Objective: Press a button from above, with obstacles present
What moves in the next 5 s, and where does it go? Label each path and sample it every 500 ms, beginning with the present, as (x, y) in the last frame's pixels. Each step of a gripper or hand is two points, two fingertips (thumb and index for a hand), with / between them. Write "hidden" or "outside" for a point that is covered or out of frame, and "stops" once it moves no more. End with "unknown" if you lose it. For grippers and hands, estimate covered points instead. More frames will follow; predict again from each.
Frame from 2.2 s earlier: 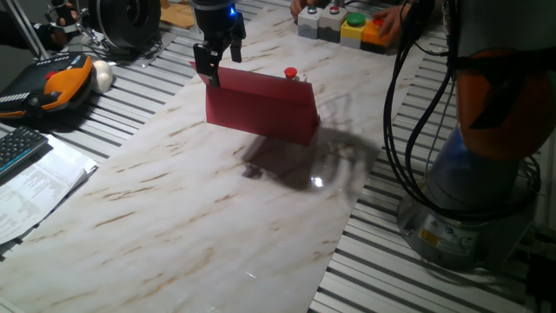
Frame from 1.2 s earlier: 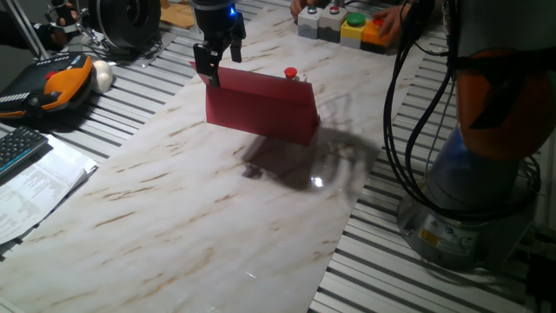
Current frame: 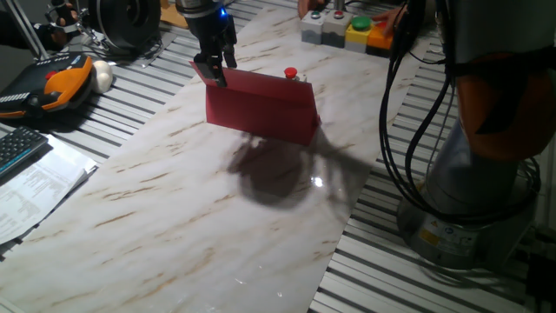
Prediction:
hand on the right: (377, 19)/(385, 35) (375, 19)/(382, 33) (373, 18)/(378, 32) (372, 19)/(376, 31) (373, 19)/(375, 30) (373, 19)/(371, 28) (369, 24)/(380, 38) (369, 24)/(380, 38) (369, 24)/(380, 38) (369, 24)/(379, 37) (368, 20)/(375, 32)
operator's hand: (75, 14)/(67, 35) (75, 14)/(67, 34) (75, 14)/(67, 34) (69, 14)/(64, 32) (57, 13)/(59, 29) outside outside outside (36, 3)/(29, 12) outside outside
gripper: (220, 81)/(230, 64) (224, 77)/(228, 70) (226, 73)/(226, 73) (226, 74)/(226, 74) (225, 74)/(225, 74) (227, 56)/(227, 56) (247, 53)/(247, 53) (251, 49)/(251, 49) (251, 49)/(251, 49) (252, 46)/(252, 46) (266, 49)/(266, 49)

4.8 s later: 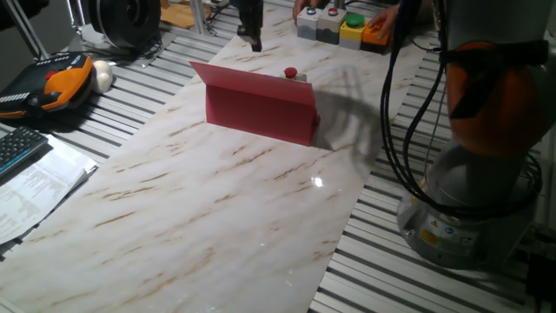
red mushroom button box: (292, 82) (292, 82) (292, 82) (279, 82) stops
hand on the right: (369, 23)/(379, 37) (366, 15)/(369, 25) (322, 41)/(312, 62) (297, 71)/(286, 73) (295, 72)/(283, 72) (294, 72)/(281, 73) (294, 72)/(281, 73) (294, 72)/(282, 73) (295, 71)/(283, 73) (302, 58)/(291, 64) (316, 27)/(310, 45)
operator's hand: outside (50, 2)/(44, 8) (68, 2)/(60, 9) (65, 3)/(57, 14) (61, 5)/(54, 18) (62, 6)/(55, 20) (61, 4)/(54, 17) outside outside outside outside
gripper: (256, 47)/(256, 47) (274, 52)/(274, 52) (285, 53)/(285, 53) (279, 65)/(279, 65) (267, 63)/(267, 63) (270, 69)/(270, 69) (268, 67)/(268, 67) (257, 57)/(257, 57) (256, 52)/(256, 52) (251, 39)/(251, 39) (251, 39)/(251, 39)

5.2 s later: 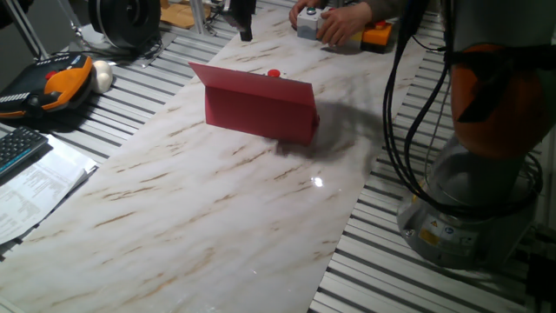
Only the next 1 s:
gripper: (246, 36)/(246, 36) (239, 58)/(239, 58) (227, 75)/(227, 75)

